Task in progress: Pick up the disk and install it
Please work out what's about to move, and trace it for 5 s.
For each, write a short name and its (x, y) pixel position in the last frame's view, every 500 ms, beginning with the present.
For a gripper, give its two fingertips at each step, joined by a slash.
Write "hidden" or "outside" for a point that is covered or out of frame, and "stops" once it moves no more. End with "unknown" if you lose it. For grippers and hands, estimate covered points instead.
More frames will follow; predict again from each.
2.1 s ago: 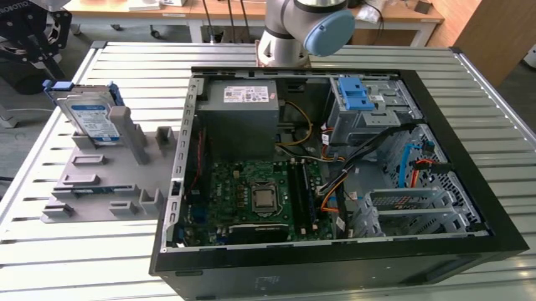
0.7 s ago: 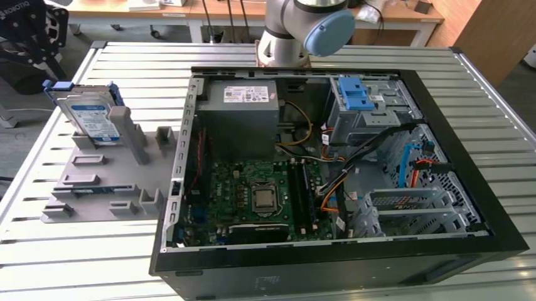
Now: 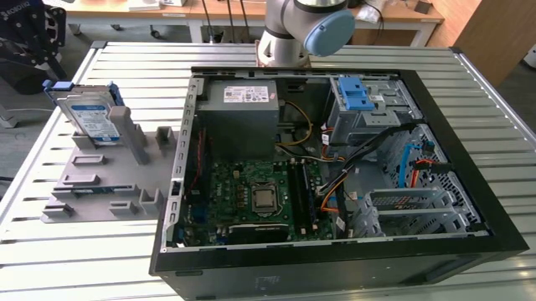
gripper: (60, 78)/(60, 78) (60, 78)/(60, 79) (59, 79)/(58, 80) (59, 80)/(59, 80) (58, 81)/(58, 82) (60, 80)/(57, 84) (63, 77)/(54, 89) (64, 75)/(53, 93) (67, 76)/(54, 96) (68, 80)/(56, 100) (69, 80)/(56, 101)

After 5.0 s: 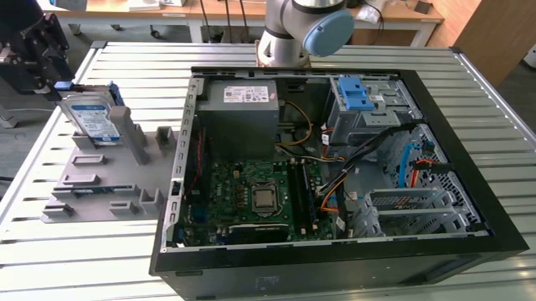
gripper: (69, 80)/(56, 101) (71, 83)/(57, 103) (72, 87)/(60, 105) (72, 89)/(61, 105) (72, 90)/(62, 105) (72, 90)/(62, 105) (72, 90)/(61, 107) stops

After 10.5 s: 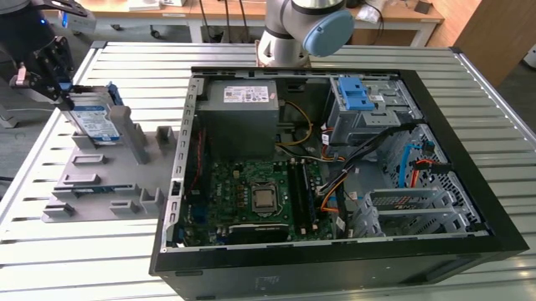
hard disk in blue caddy: (92, 114) (92, 113) (91, 110) (90, 108) (88, 105) (87, 103) (85, 101) (84, 98) (83, 96) (81, 92) (78, 89)
gripper: (73, 100)/(68, 110) (73, 99)/(67, 109) (71, 96)/(65, 106) (69, 93)/(63, 103) (67, 90)/(61, 100) (65, 87)/(59, 97) (63, 84)/(57, 94) (61, 81)/(54, 91) (59, 78)/(52, 88) (56, 74)/(49, 84) (53, 70)/(46, 80)

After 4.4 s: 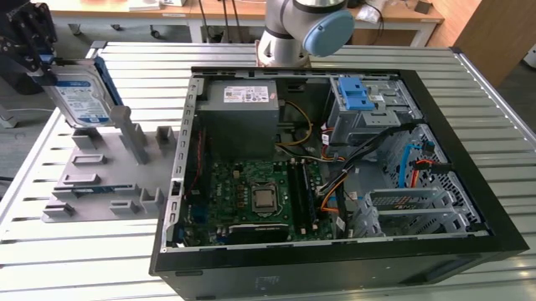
hard disk in blue caddy: (81, 93) (79, 89) (76, 85) (75, 81) (72, 76) (69, 71) (67, 66) (64, 61) (61, 55) (58, 50) (55, 44)
gripper: (57, 75)/(50, 85) (54, 71)/(47, 81) (51, 66)/(44, 76) (48, 62)/(40, 72) (44, 56)/(37, 67) (41, 52)/(33, 62) (37, 46)/(29, 56) (33, 40)/(25, 49) (29, 33)/(20, 43) (25, 27)/(15, 37) (21, 21)/(11, 31)

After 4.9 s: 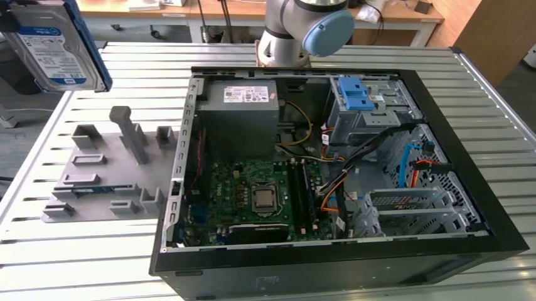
hard disk in blue caddy: (55, 45) (53, 41) (51, 38) (49, 35) (45, 30) (44, 27) (44, 26) (44, 26) (44, 27) stops
gripper: (21, 22)/(12, 32) (18, 17)/(8, 26) (14, 11)/(3, 21) (11, 9)/(1, 19) (7, 3)/outside outside outside outside (1, 1)/outside outside (4, 3)/outside

